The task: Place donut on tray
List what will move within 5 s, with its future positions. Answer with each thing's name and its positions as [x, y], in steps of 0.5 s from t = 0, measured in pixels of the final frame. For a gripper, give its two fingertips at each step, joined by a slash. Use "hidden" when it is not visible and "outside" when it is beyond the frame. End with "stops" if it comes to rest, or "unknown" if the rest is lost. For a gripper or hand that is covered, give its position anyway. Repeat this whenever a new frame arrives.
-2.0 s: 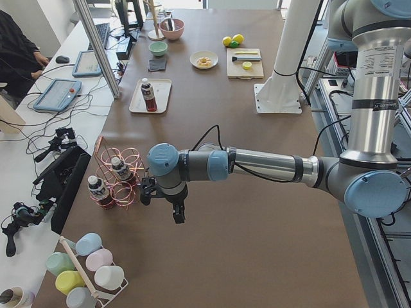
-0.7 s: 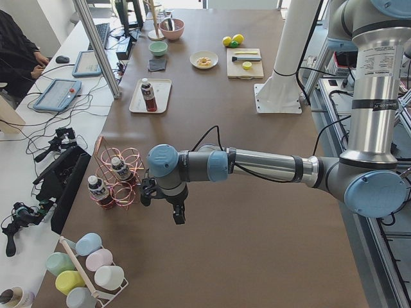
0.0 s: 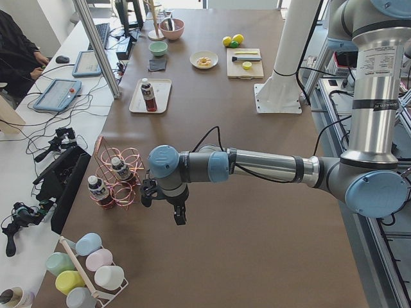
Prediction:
right gripper: outside outside outside outside outside outside [198, 17]/[200, 13] [199, 29]/[201, 24] [201, 42]/[203, 37] [202, 47]/[204, 43] [203, 51]/[204, 47]

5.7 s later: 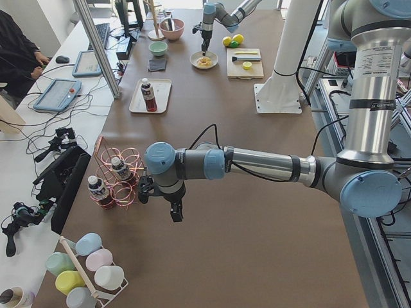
cream plate with donut: [204, 60] [202, 60] [194, 56] [186, 51] [172, 57] [161, 70] [150, 83] [150, 86] stops
right gripper: [204, 56]/[204, 52] [204, 54]/[205, 52] [198, 50]/[199, 48] [192, 45]/[193, 43] [181, 50]/[182, 48] [171, 64]/[172, 62] [161, 77]/[162, 75] [161, 80]/[162, 78] [161, 81]/[163, 79] [158, 78]/[164, 77] [153, 72]/[165, 72]

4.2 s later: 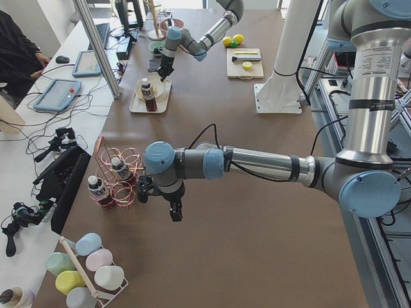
left gripper: [177, 221]/[176, 218] [176, 221]/[176, 217] [176, 221]/[176, 217] [178, 222]/[177, 219] [180, 224]/[179, 220] [182, 225]/[181, 222] stops
right gripper: [161, 81]/[163, 80] [156, 75]/[164, 75] [155, 67]/[167, 67] [169, 52]/[179, 50] [182, 38]/[191, 35] outside outside outside outside outside outside

